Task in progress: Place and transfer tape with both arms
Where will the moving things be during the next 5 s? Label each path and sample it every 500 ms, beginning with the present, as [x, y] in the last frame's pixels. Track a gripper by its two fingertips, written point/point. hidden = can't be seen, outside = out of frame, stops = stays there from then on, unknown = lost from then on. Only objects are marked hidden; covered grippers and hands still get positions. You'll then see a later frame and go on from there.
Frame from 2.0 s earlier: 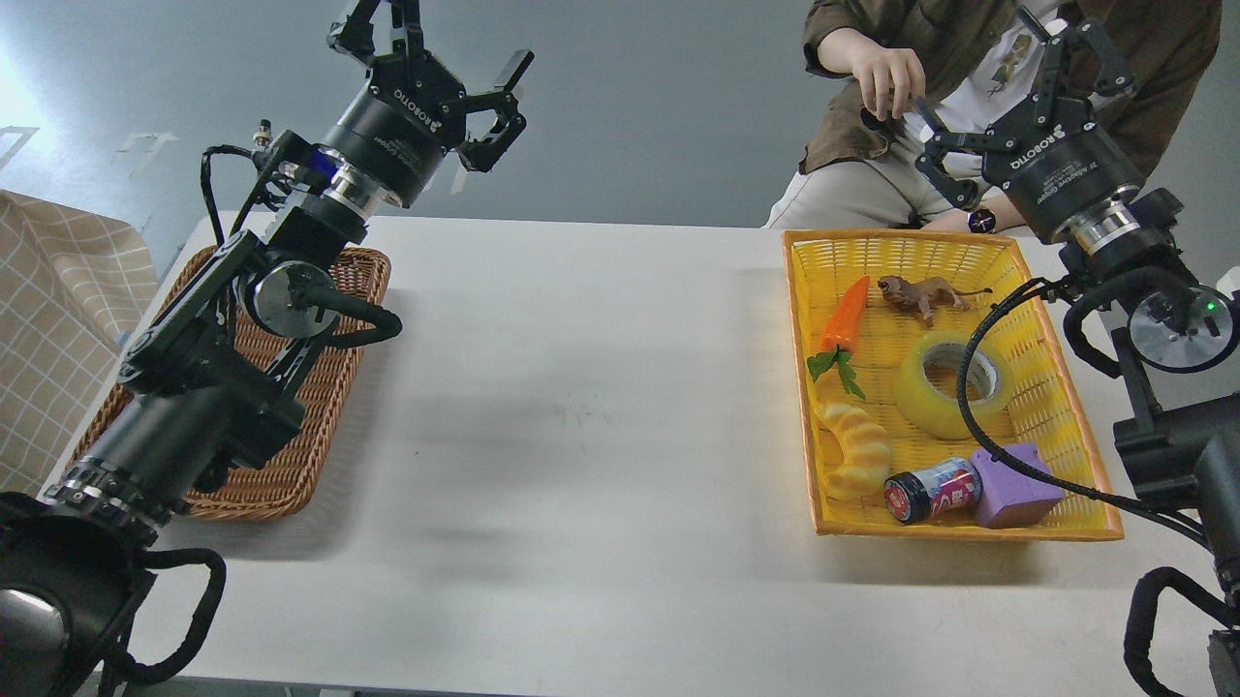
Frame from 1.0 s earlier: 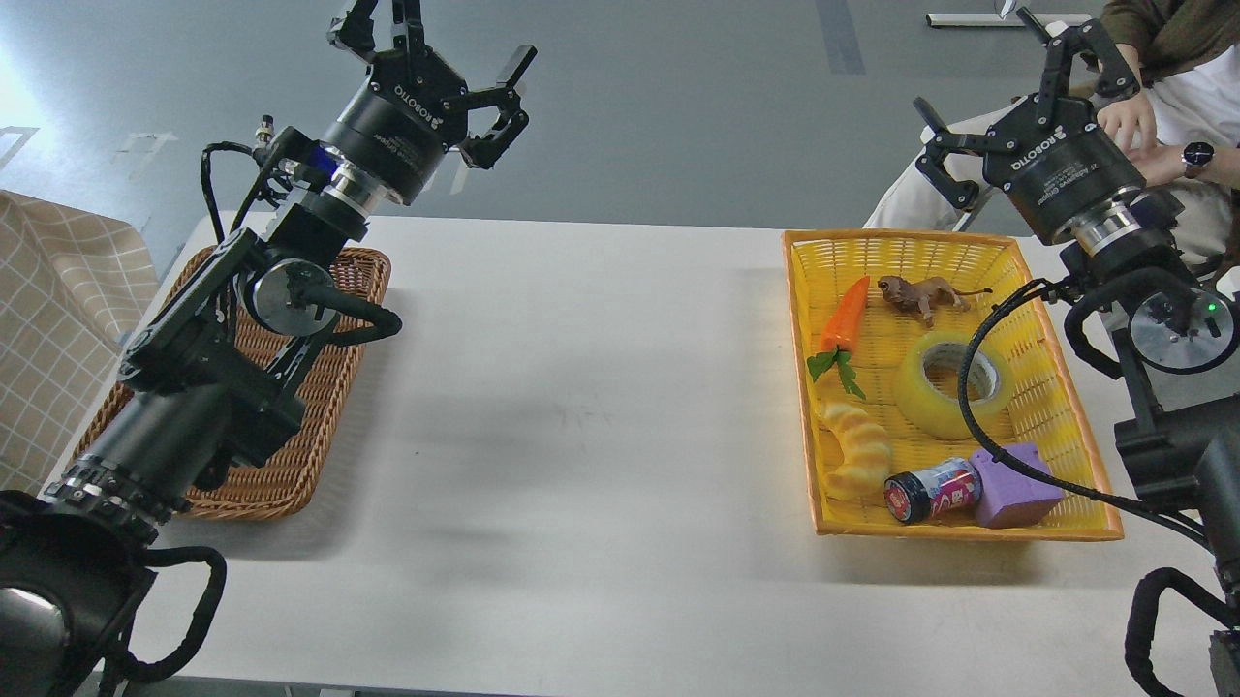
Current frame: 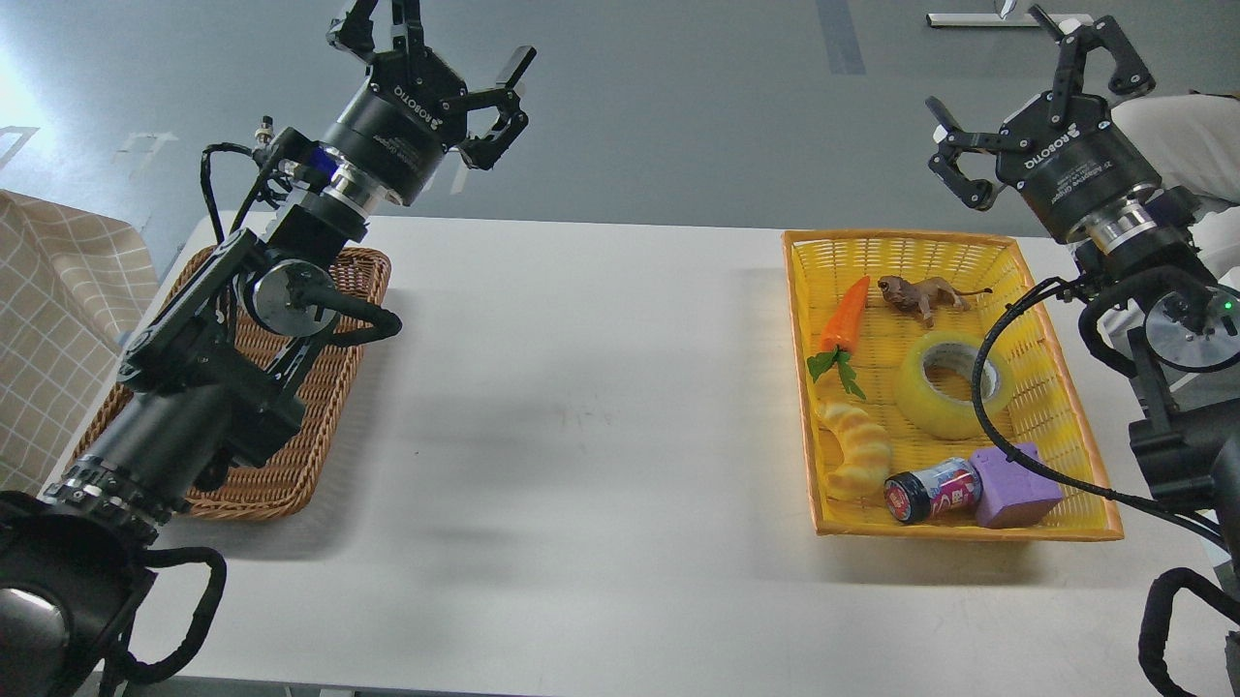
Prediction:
robot's right gripper: [1037, 8]/[939, 92] [1032, 11]/[935, 94] [1032, 11]/[935, 94] [1015, 23]/[923, 107] [984, 48]/[918, 140] [978, 75]/[978, 161] [979, 209]/[1035, 255] [1005, 281]/[1082, 301] [1002, 303]/[1080, 315] [989, 338]/[1067, 343] [979, 355]/[1047, 358]

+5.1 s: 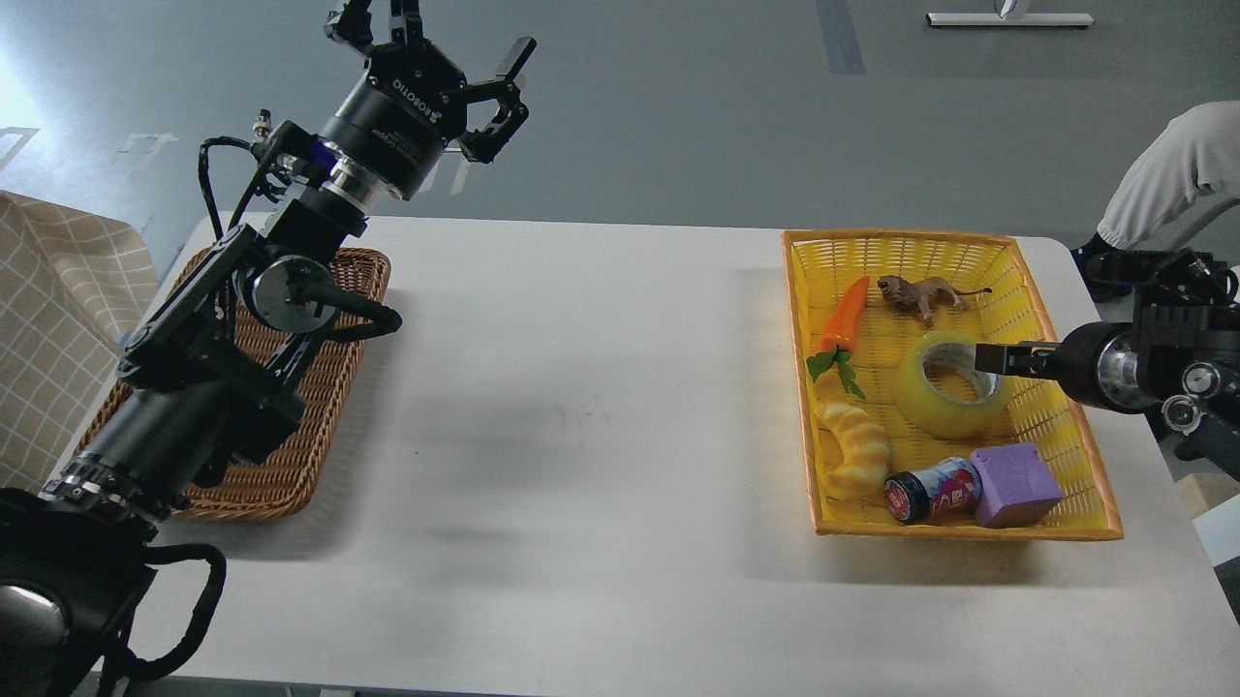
yellow tape roll: [953, 383] [953, 383] [952, 383] [949, 373] [951, 325] [888, 250] [749, 257] [643, 320] [636, 356] [643, 376] [646, 387]
robot's right gripper: [979, 357]/[1044, 360] [972, 367]/[1025, 370] [970, 381]/[1005, 383] [991, 376]/[991, 376] [999, 320]/[999, 320] [968, 200]/[968, 200] [770, 236]/[770, 236] [657, 310]/[657, 310] [670, 337]/[670, 337] [674, 355]/[674, 355] [676, 368]/[676, 368]

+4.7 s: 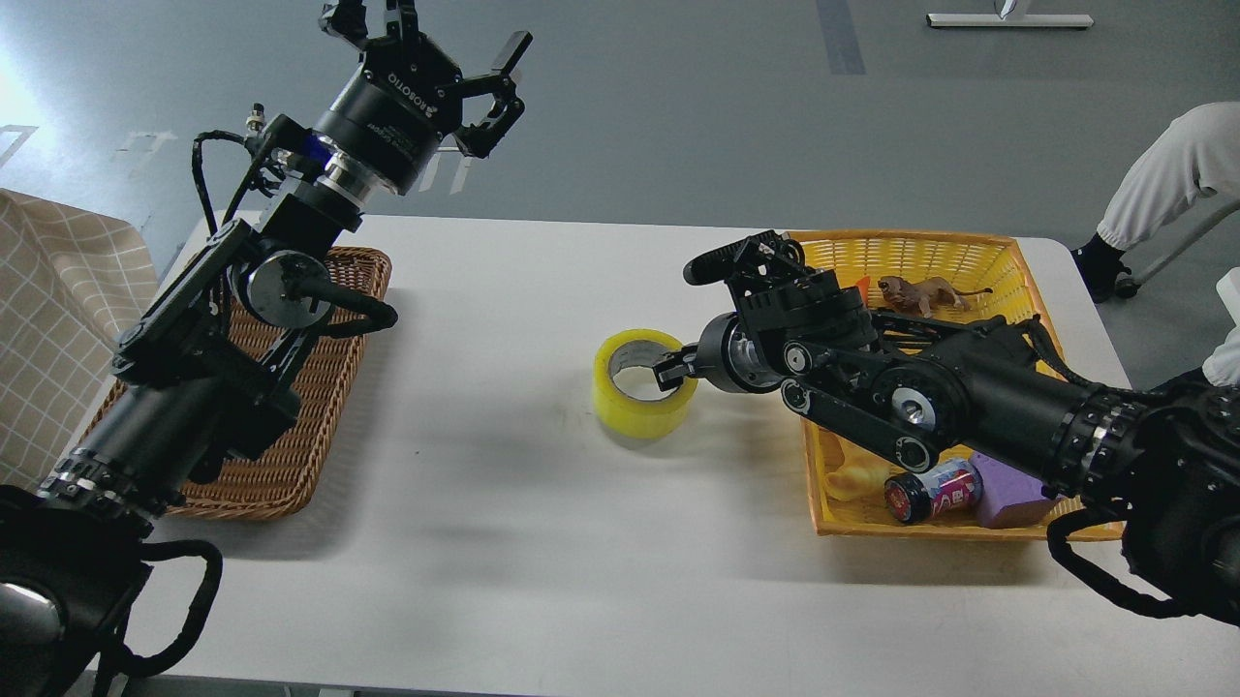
robot's left gripper: outside/[517, 29] outside/[518, 29] outside/[521, 30] outside/[523, 28] outside/[516, 34] outside/[510, 36] outside/[512, 34] outside/[507, 41] outside/[508, 68] [567, 36]/[541, 92] [667, 193]/[603, 171]
robot's right gripper: [675, 363]/[675, 363] [670, 373]/[683, 369] [650, 382]/[709, 361] [630, 346]/[698, 327] [673, 175]/[747, 180] outside/[812, 41] outside outside/[918, 12] [1029, 10]/[921, 85] [1105, 46]/[989, 116] [1143, 97]/[1025, 158]

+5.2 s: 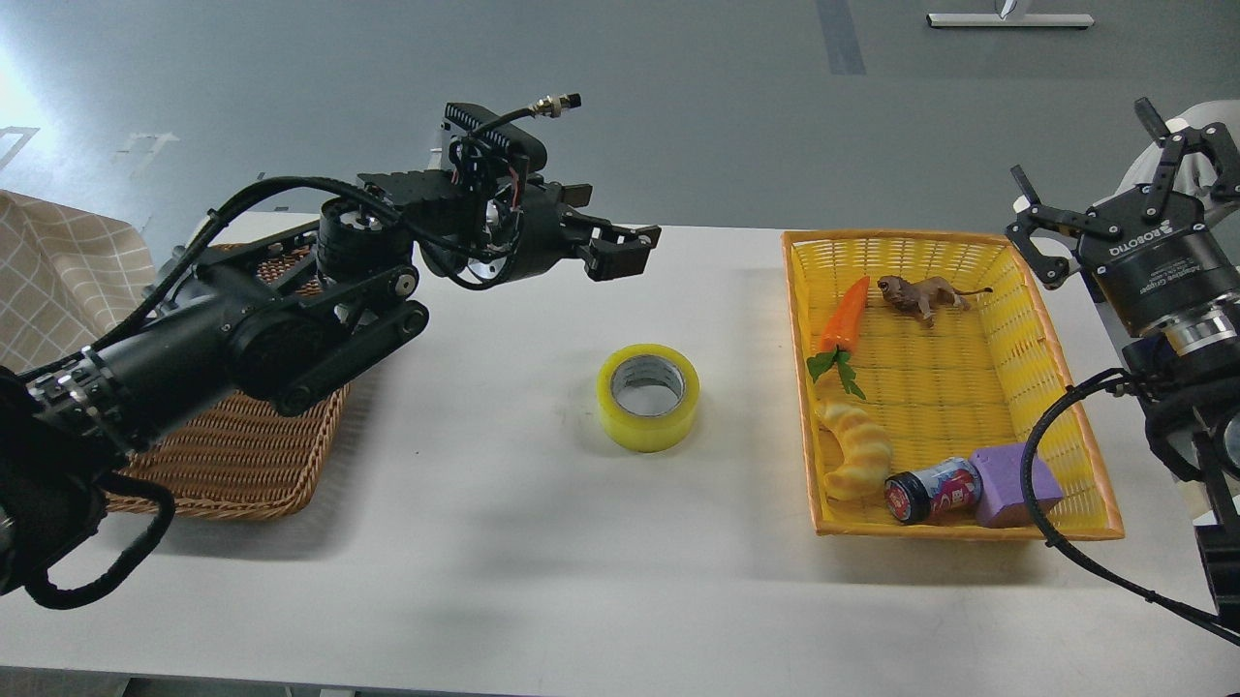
yellow tape roll: [649, 397] [649, 397] [649, 397] [649, 397] [648, 398] [642, 392] [620, 332] [475, 265] [334, 231] [268, 324] [240, 365]
robot's left gripper: [657, 238]/[594, 200] [657, 311]/[603, 260] [673, 366]/[622, 314] [650, 372]/[599, 327] [626, 378]/[590, 348] [616, 380]/[616, 380] [619, 285]/[619, 285] [469, 198]/[469, 198] [293, 209]/[293, 209] [226, 294]/[226, 294] [206, 349]/[206, 349]
robot's right gripper: [1143, 102]/[1026, 162] [1133, 111]/[1019, 170] [1128, 113]/[1015, 174] [1125, 125]/[1014, 184] [1123, 130]/[1013, 188] [1123, 136]/[1014, 194] [1123, 137]/[1015, 194] [1121, 130]/[1012, 188] [1116, 128]/[1007, 186] [1108, 134]/[1000, 190] [1108, 137]/[1001, 193]

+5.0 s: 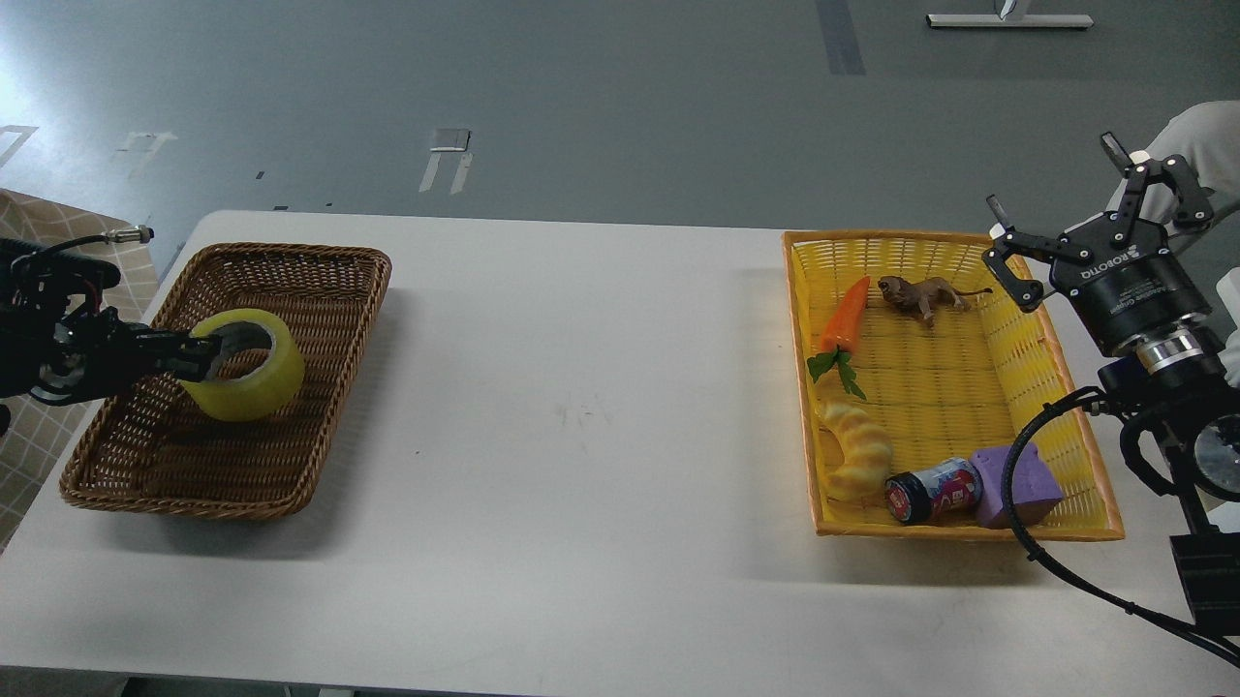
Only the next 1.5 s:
robot's left gripper: [207, 347]/[207, 347] [212, 363]/[193, 359] [238, 340]/[177, 331] outside/[215, 49]
robot's right gripper: [1108, 137]/[1001, 193] [1107, 140]/[1001, 196] [1107, 145]/[1001, 200] [1123, 100]/[1011, 159]

